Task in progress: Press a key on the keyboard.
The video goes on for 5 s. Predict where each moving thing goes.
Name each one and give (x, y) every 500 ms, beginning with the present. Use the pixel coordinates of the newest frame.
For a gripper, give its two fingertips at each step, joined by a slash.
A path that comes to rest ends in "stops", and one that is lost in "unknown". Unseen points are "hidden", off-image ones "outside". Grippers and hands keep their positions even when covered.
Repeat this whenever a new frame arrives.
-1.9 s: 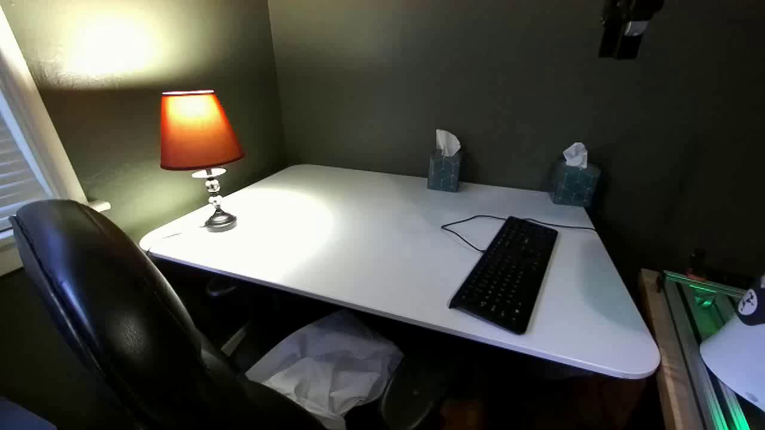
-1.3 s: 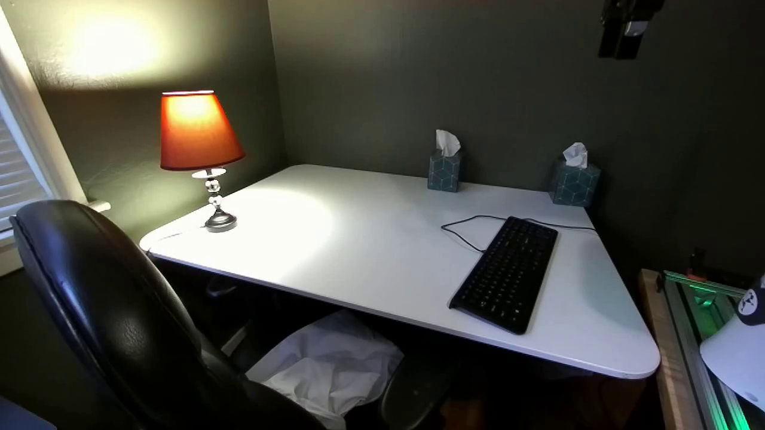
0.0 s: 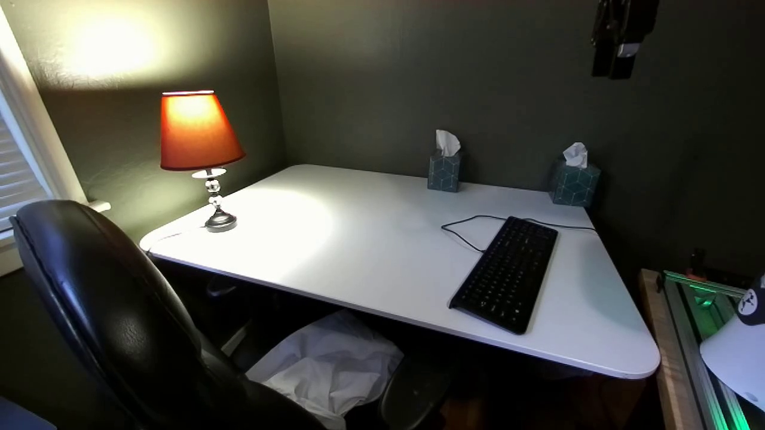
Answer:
gripper: (598, 77)/(616, 80) (581, 140)/(603, 151) (566, 189)/(581, 203) (545, 211)/(552, 226) (535, 223)/(537, 239) (536, 229)/(537, 245) (527, 249)/(525, 259) (519, 264)/(519, 264) (517, 269)/(517, 270) (513, 276)/(513, 276) (511, 282)/(511, 282)

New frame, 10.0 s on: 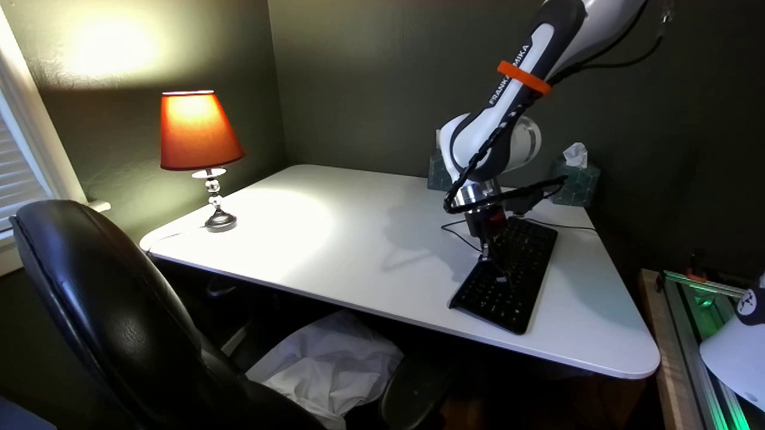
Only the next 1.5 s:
gripper: (508, 291)/(508, 291) (508, 290)/(508, 291) (507, 274)/(502, 282) (503, 253)/(493, 269)

